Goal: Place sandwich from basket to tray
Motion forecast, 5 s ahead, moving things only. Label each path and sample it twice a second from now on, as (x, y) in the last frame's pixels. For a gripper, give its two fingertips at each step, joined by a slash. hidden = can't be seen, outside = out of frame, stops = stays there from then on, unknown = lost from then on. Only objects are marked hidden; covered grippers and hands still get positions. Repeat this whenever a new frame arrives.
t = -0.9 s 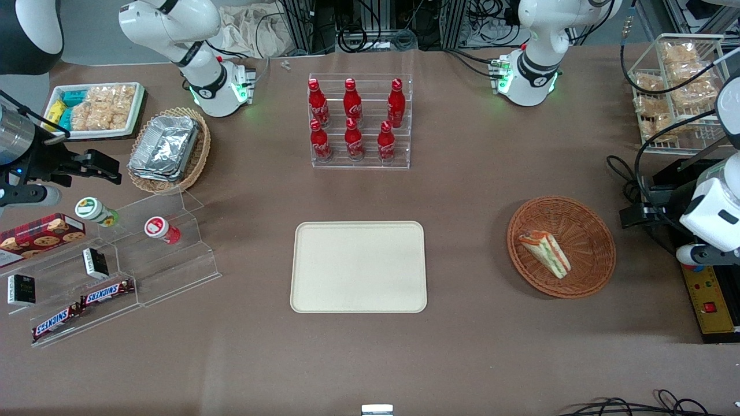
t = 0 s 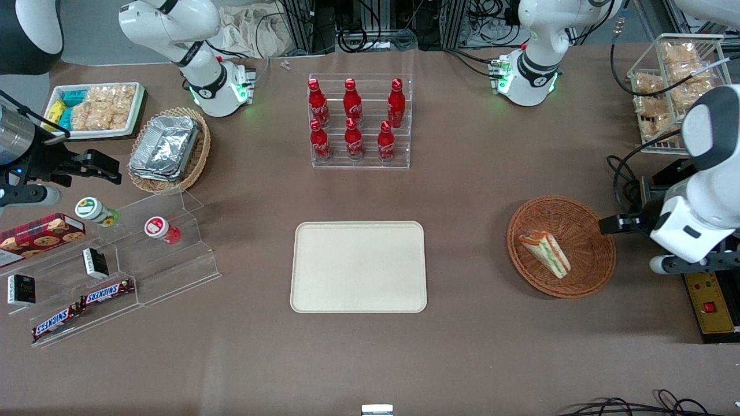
wrapped triangular sandwich: (546, 253) (546, 253) (546, 253) (554, 248) (567, 239) (580, 231) (530, 226) (449, 248) hidden hidden (408, 261)
gripper: (604, 238)/(647, 234) (571, 252)/(602, 234) (545, 263)/(569, 242) (538, 261)/(558, 242) (545, 254)/(552, 248) (577, 231)/(582, 227) (542, 217)/(549, 215) (437, 236)/(443, 236) (410, 252)/(415, 252) (402, 258)/(416, 257) (424, 256)/(459, 251)

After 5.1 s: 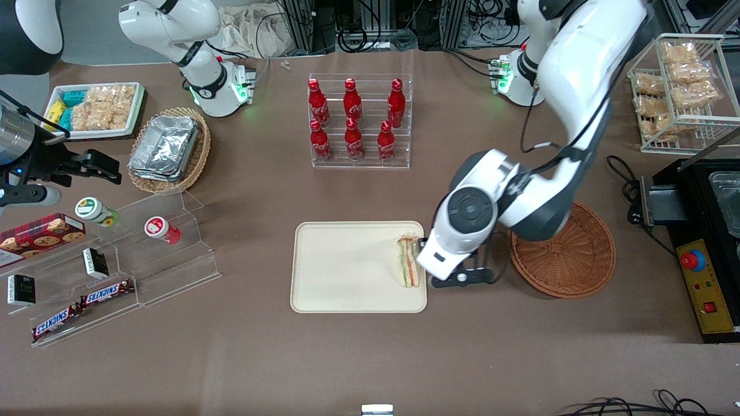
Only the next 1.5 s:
gripper: (432, 255)/(468, 250) (510, 232)/(555, 230) (550, 221)/(597, 217) (594, 213)/(643, 212)

